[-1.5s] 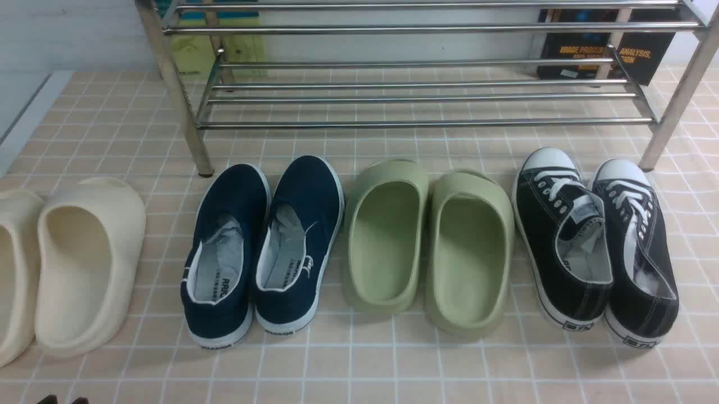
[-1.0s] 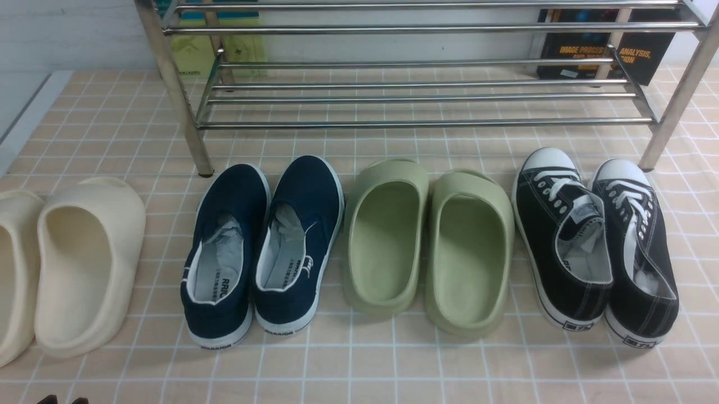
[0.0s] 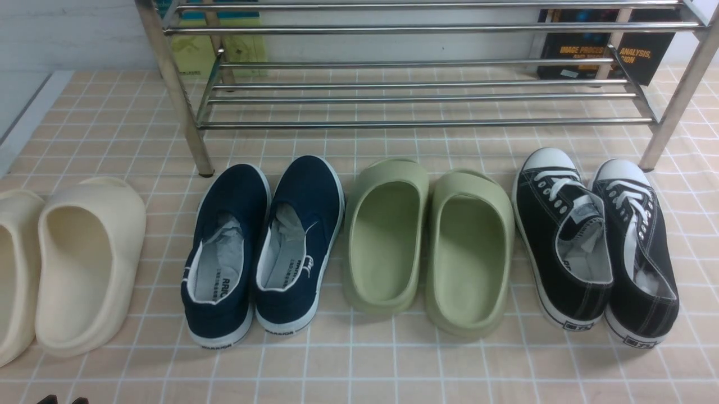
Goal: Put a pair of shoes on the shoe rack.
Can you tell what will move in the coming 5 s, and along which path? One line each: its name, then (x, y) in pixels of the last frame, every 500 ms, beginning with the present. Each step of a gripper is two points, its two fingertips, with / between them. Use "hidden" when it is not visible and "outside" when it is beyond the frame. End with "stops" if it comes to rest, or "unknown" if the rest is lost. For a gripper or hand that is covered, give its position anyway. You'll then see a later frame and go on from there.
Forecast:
black lace-up sneaker: (563, 238) (563, 238) (563, 238) (563, 238) (563, 238) (565, 235) (575, 218) (564, 163) (542, 104) (532, 86) (526, 93)
robot's right gripper: outside outside outside outside (653, 263)/(677, 260) (533, 267)/(570, 259) (552, 257)/(553, 256) (562, 194)/(563, 193) (527, 127)/(528, 126) (510, 106)/(512, 105) (506, 112)/(542, 102)

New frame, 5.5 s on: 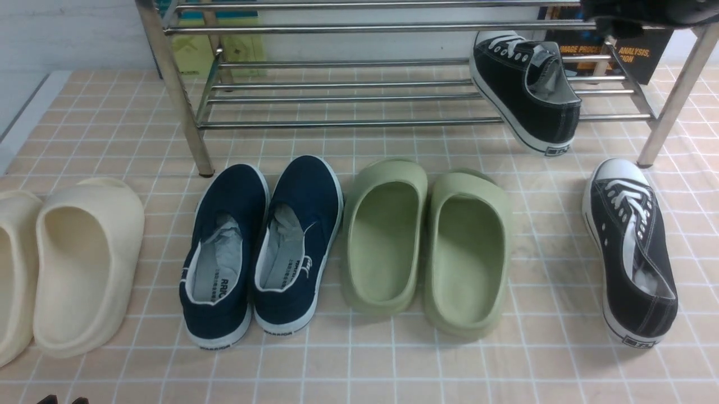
black lace-up sneaker: (633, 252) (633, 252) (637, 220) (641, 187) (640, 151) (614, 104) (600, 84) (594, 83) stops
robot's right gripper: (599, 29)/(647, 20) (597, 257)/(637, 256) (623, 249)/(626, 249) (652, 200)/(655, 200) (620, 160)/(623, 159) (588, 106)/(590, 105) (569, 80)/(571, 78) (568, 91)/(599, 73) (639, 39)/(669, 28) (661, 100)/(662, 100) (599, 151)/(599, 151)

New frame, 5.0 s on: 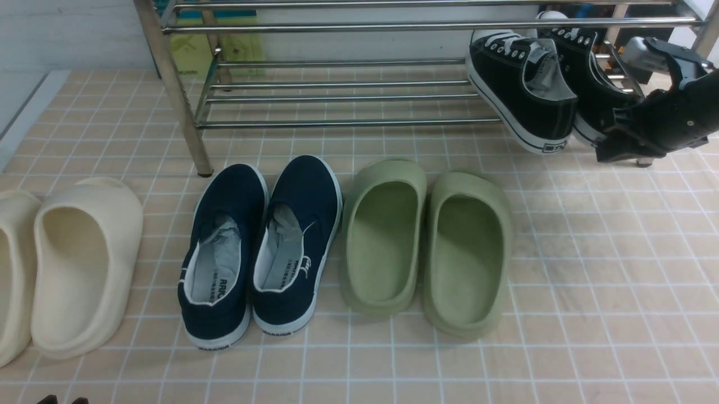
robot's right gripper: (599, 151)/(599, 151) (614, 122)/(615, 122) (600, 119)/(609, 118) outside outside outside outside outside outside outside outside

